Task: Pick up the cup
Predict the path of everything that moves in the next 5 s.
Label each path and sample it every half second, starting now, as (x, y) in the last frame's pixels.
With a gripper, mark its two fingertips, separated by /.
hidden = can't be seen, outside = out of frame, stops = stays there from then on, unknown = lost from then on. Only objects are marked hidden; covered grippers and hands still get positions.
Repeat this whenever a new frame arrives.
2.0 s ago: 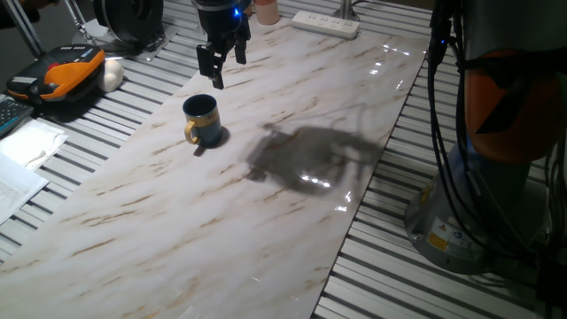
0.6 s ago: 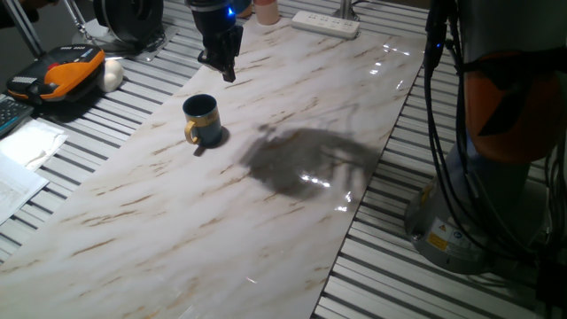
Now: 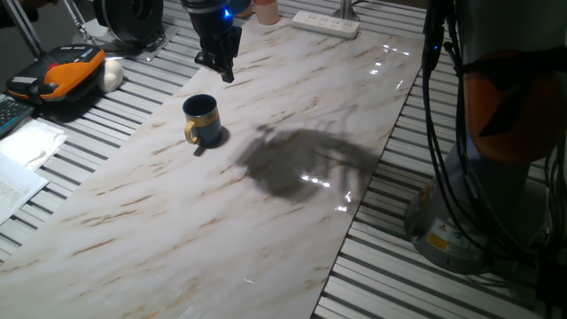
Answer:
gripper: (228, 78)/(228, 78) (227, 78)/(227, 78) (226, 77)/(226, 77) (225, 79)/(225, 79) (223, 80)/(223, 80) (217, 81)/(217, 81) (208, 81)/(208, 81) (199, 85)/(199, 85) (193, 97)/(193, 97) stops

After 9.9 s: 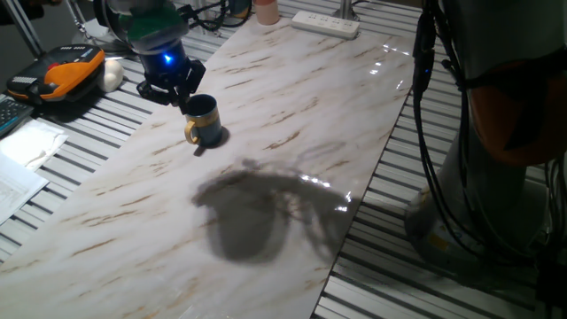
gripper: (183, 107)/(183, 107) (184, 106)/(184, 106) (184, 107)/(184, 107) (185, 108)/(185, 108) (185, 108)/(185, 108) (185, 108)/(185, 108) (183, 109)/(188, 109) (178, 112)/(191, 112) (174, 115)/(185, 116) (168, 113)/(180, 114) (167, 112)/(179, 113)

